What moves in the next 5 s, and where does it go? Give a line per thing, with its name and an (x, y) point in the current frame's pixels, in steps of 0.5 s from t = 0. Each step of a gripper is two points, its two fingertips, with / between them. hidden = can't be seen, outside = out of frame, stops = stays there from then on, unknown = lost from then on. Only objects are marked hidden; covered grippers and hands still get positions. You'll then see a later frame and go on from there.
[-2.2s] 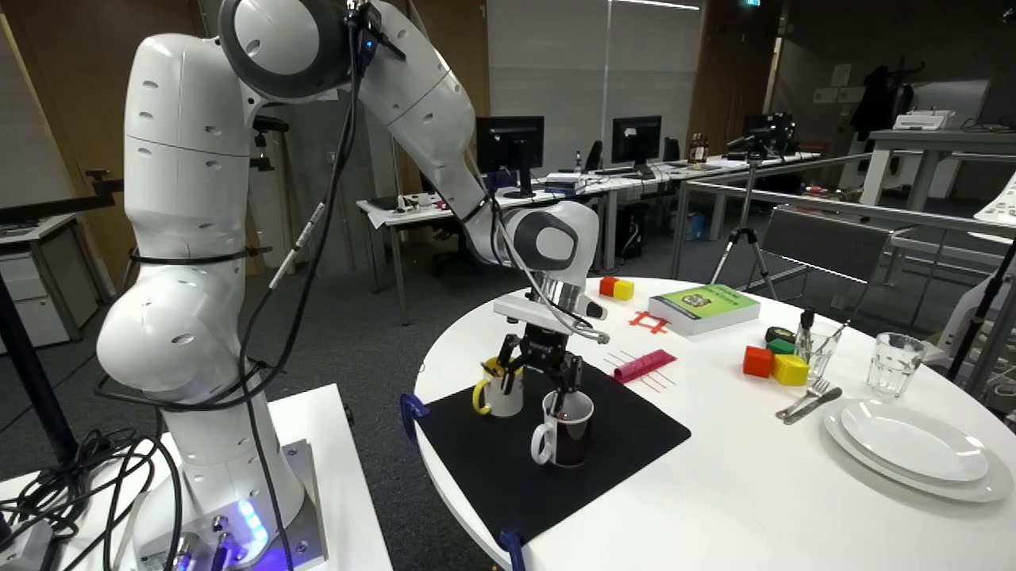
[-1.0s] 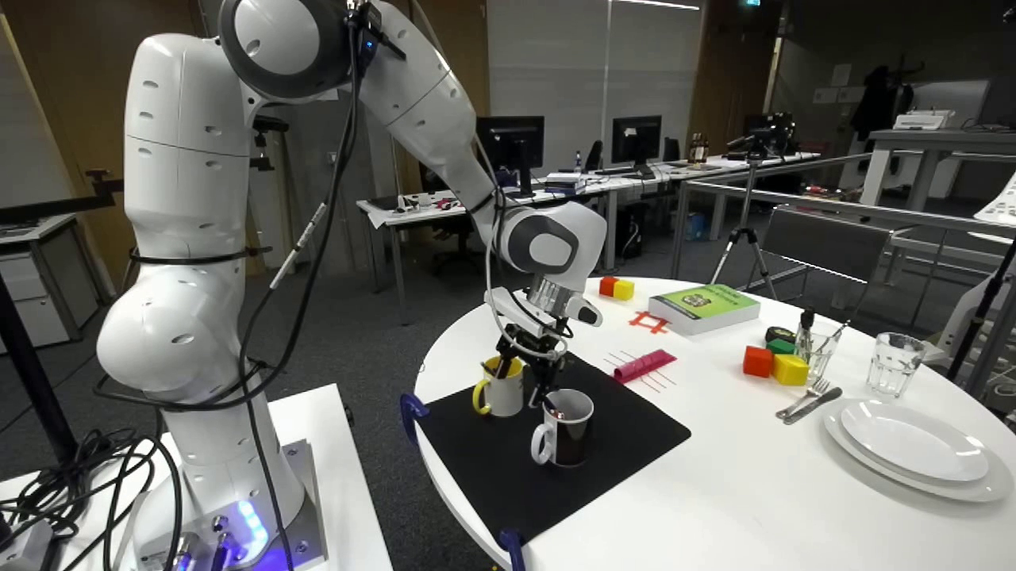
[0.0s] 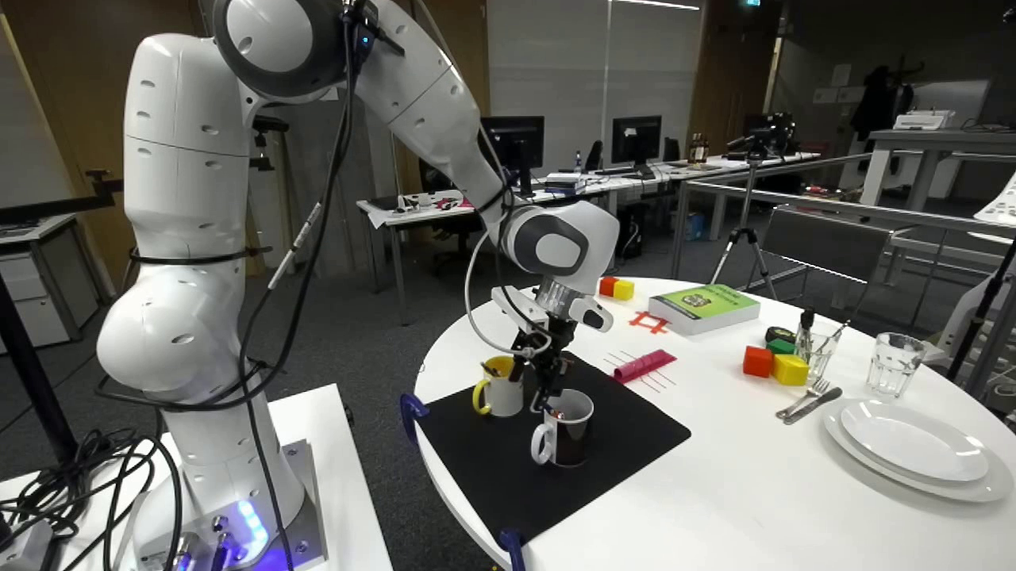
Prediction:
blue pen: (559, 427) (559, 427) (559, 427) (559, 427) (559, 427) (559, 423) (560, 414) (560, 405) (551, 380) (531, 342) (512, 321)
gripper: (536, 411)/(514, 383) (538, 413)/(517, 385) (542, 413)/(519, 385) (550, 416)/(524, 388) (547, 422)/(526, 401) (538, 419)/(533, 415) (536, 417)/(535, 416) (542, 402)/(540, 401) (530, 370)/(528, 369) (514, 334)/(511, 332) (497, 313)/(494, 312)

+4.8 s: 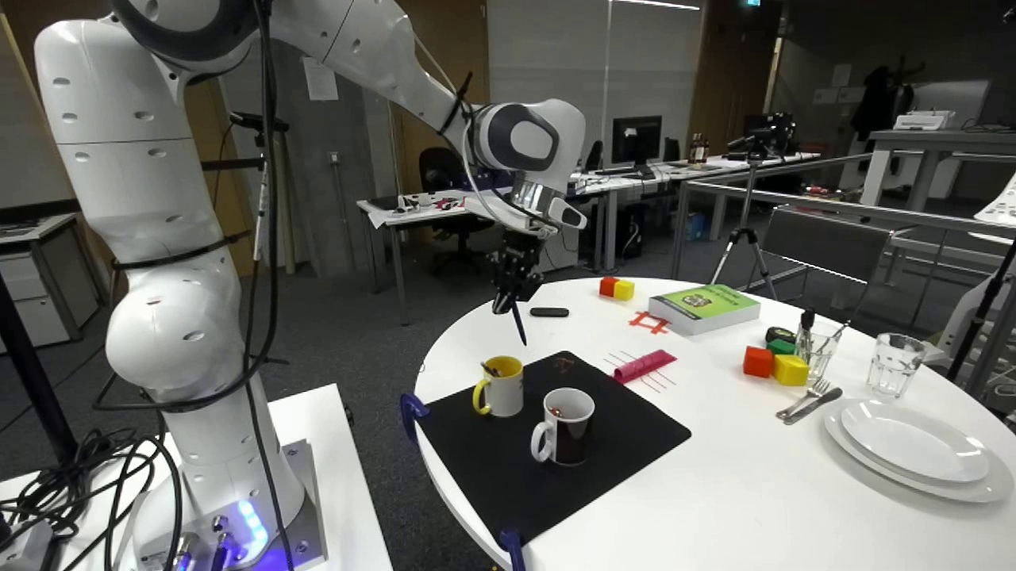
blue pen: (518, 319) (504, 324) (497, 338) (495, 355) (495, 370) (502, 375) stops
gripper: (502, 317)/(500, 316) (490, 317)/(488, 316) (484, 331)/(482, 330) (485, 347)/(482, 346) (486, 360)/(483, 359) (494, 370)/(485, 364) (511, 366)/(484, 348) (530, 338)/(495, 319) (546, 340)/(509, 321) (568, 377)/(532, 353) (566, 394)/(532, 366)

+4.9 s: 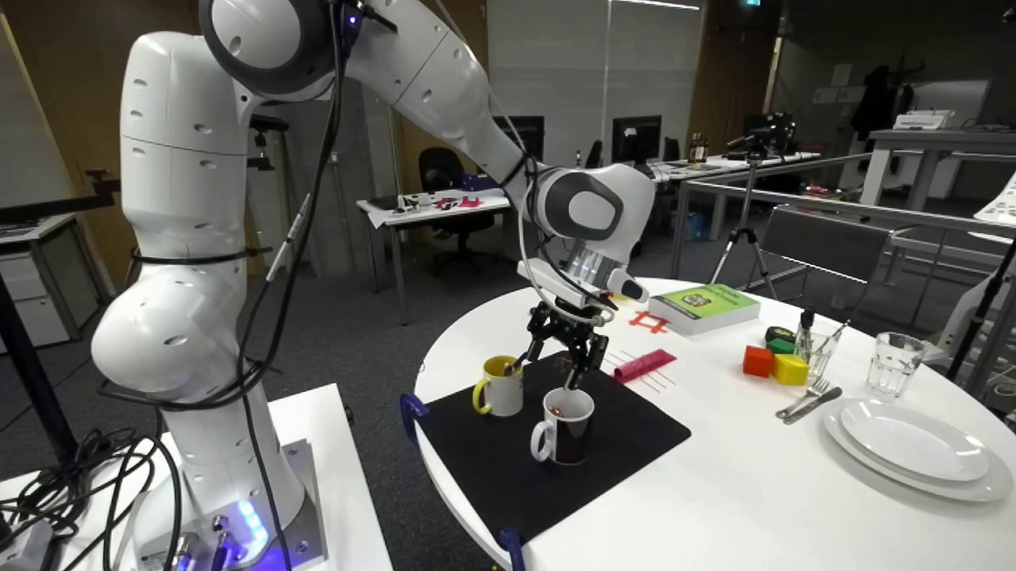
gripper: (569, 391)/(534, 364) (558, 401)/(526, 371) (553, 403)/(522, 373) (554, 401)/(522, 372) (561, 407)/(525, 380) (558, 404)/(522, 378) (556, 406)/(519, 380) (559, 408)/(519, 384) (558, 410)/(518, 385) (555, 412)/(515, 387) (544, 410)/(521, 396)

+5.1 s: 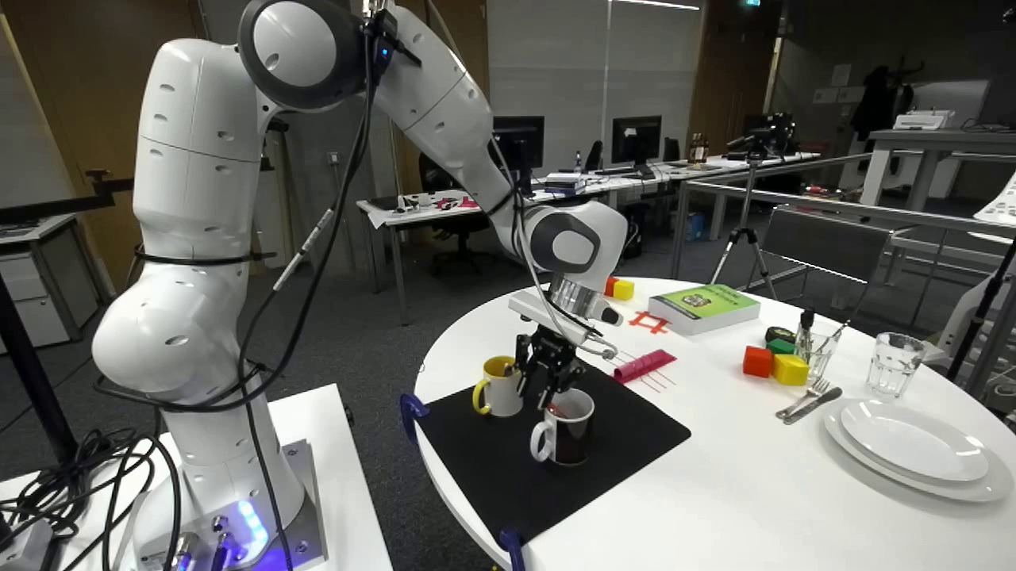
gripper: (543, 410)/(522, 397) (528, 406)/(528, 406) (524, 409)/(524, 409) (533, 407)/(517, 391) (539, 399)/(519, 368) (535, 400)/(521, 369) (542, 408)/(529, 376) (556, 411)/(542, 381) stops

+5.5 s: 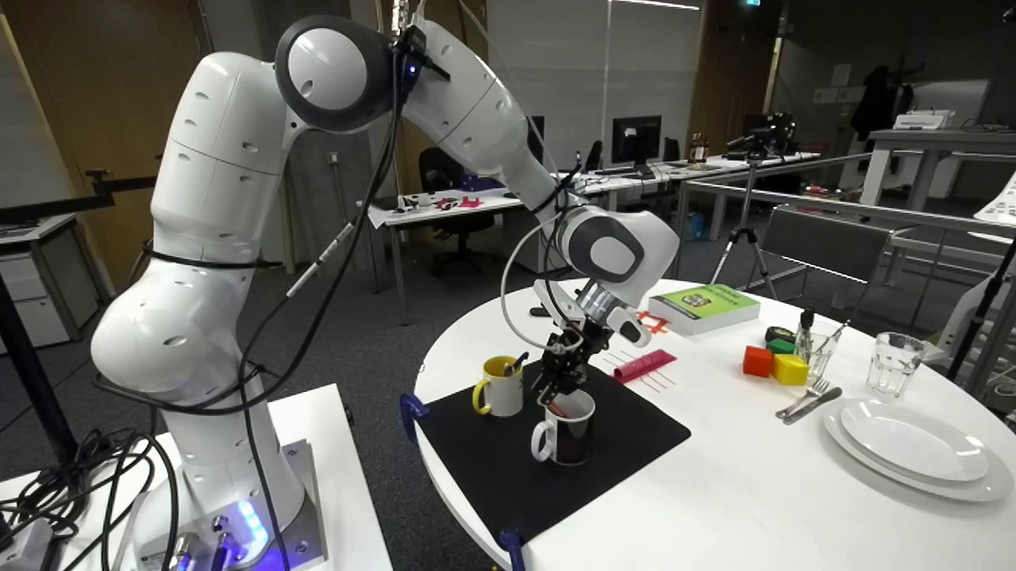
red pen: (565, 420) (565, 420) (565, 420) (565, 420) (565, 420) (565, 420) (565, 420) (565, 420) (565, 417) (559, 396) (544, 354)
gripper: (543, 406)/(537, 394) (543, 406)/(537, 393) (539, 406)/(531, 388) (535, 402)/(528, 384) (536, 405)/(528, 385) (538, 410)/(531, 392) (541, 411)/(535, 395) (542, 408)/(540, 401) (543, 408)/(541, 403) (549, 395)/(546, 391) (540, 354)/(538, 349)

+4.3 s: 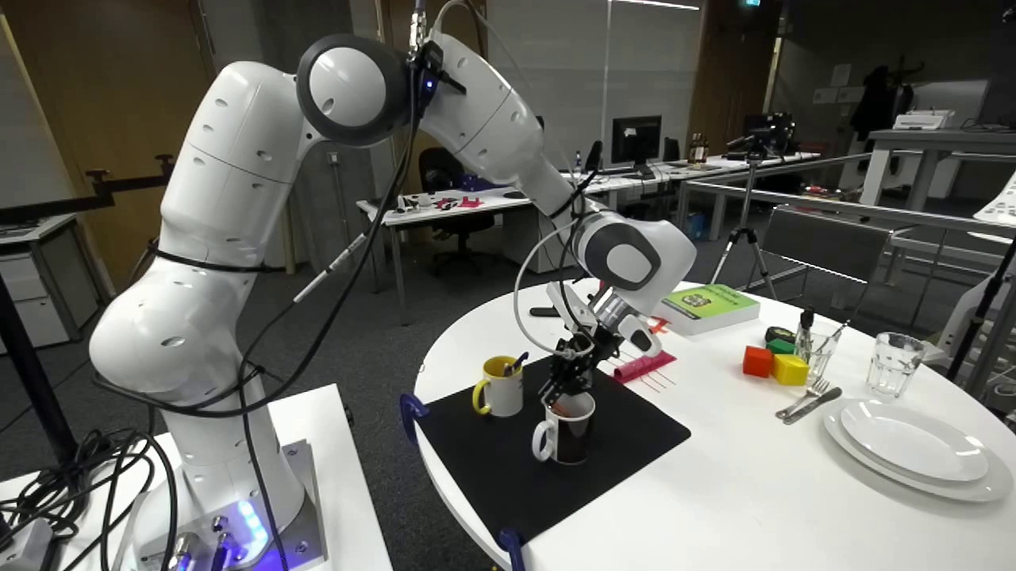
red pen: (565, 416) (551, 373) (537, 331) (521, 303) (508, 318) (495, 332) (493, 344) (500, 353) (505, 363) (507, 374) (503, 381)
gripper: (546, 405)/(544, 400) (545, 375)/(543, 370) (532, 326)/(529, 322) (506, 289)/(503, 285) (483, 299)/(479, 295) (480, 322)/(477, 317) (492, 335)/(489, 330) (496, 341)/(493, 337) (498, 350)/(496, 346) (499, 362)/(496, 356) (513, 365)/(500, 345)

